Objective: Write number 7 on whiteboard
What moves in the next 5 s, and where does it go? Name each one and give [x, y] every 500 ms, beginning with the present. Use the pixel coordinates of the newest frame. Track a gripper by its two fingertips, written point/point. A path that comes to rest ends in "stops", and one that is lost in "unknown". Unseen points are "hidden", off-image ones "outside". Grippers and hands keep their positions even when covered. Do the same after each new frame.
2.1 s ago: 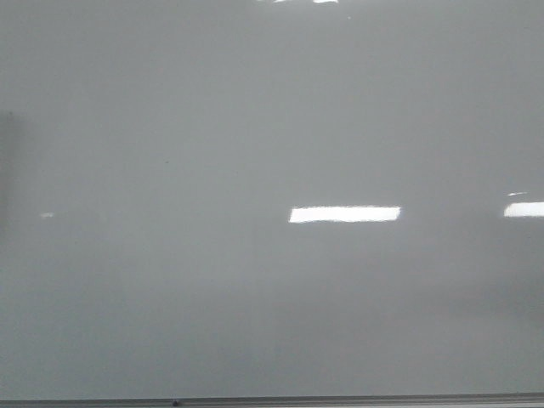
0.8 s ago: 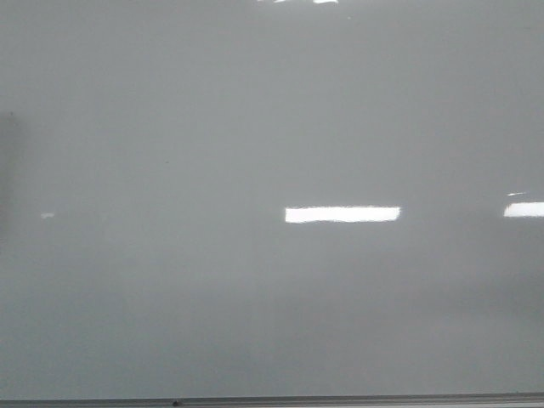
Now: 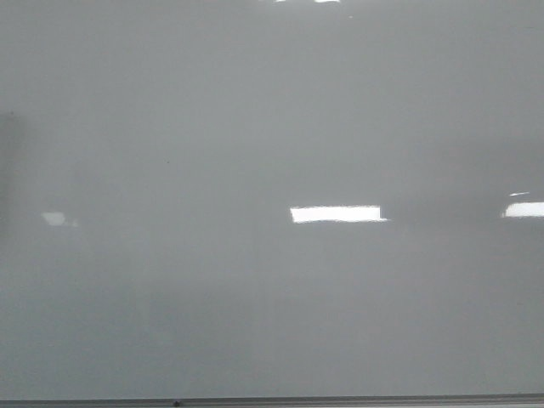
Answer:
black whiteboard marker with taped red piece: hidden hidden hidden hidden hidden hidden hidden [47, 124] [88, 40] [104, 45] [117, 35]
left black gripper: outside outside outside outside outside outside outside [58, 167]/[56, 146] [109, 101]/[106, 74] [129, 120]/[127, 92] [144, 110]/[140, 81]

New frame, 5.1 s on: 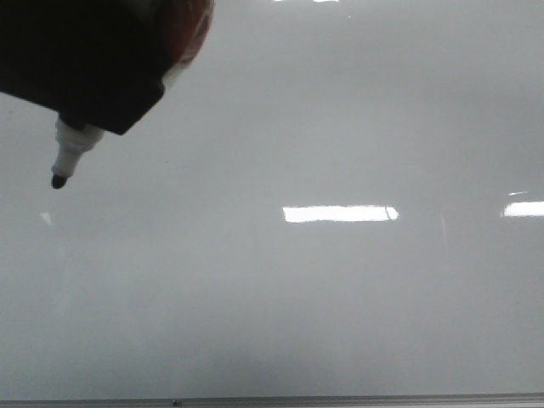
black whiteboard marker with taped red piece: [119, 32] [134, 17] [292, 7] [397, 15] [315, 44] [276, 78] [275, 96] [297, 148] [245, 170] [128, 60] [24, 71]
left black gripper: [146, 107]/[142, 78] [121, 94]/[117, 65] outside outside outside outside outside outside outside outside [20, 185]/[21, 140]
right black gripper: outside outside outside [445, 13]/[433, 3] [333, 40]/[323, 18] [290, 72]/[280, 54] [287, 90]/[278, 73] [310, 142]/[298, 125] [264, 159]/[246, 144] [168, 35]/[140, 18] [62, 29]/[29, 13]

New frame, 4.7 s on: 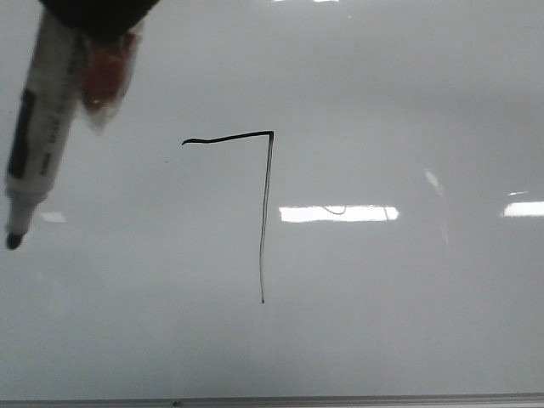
black whiteboard marker with taped red piece: [56, 70] [5, 72] hidden hidden hidden hidden hidden hidden hidden hidden hidden
right black gripper: [104, 38]/[68, 17] [37, 24]/[6, 10] outside outside outside outside outside outside outside outside outside

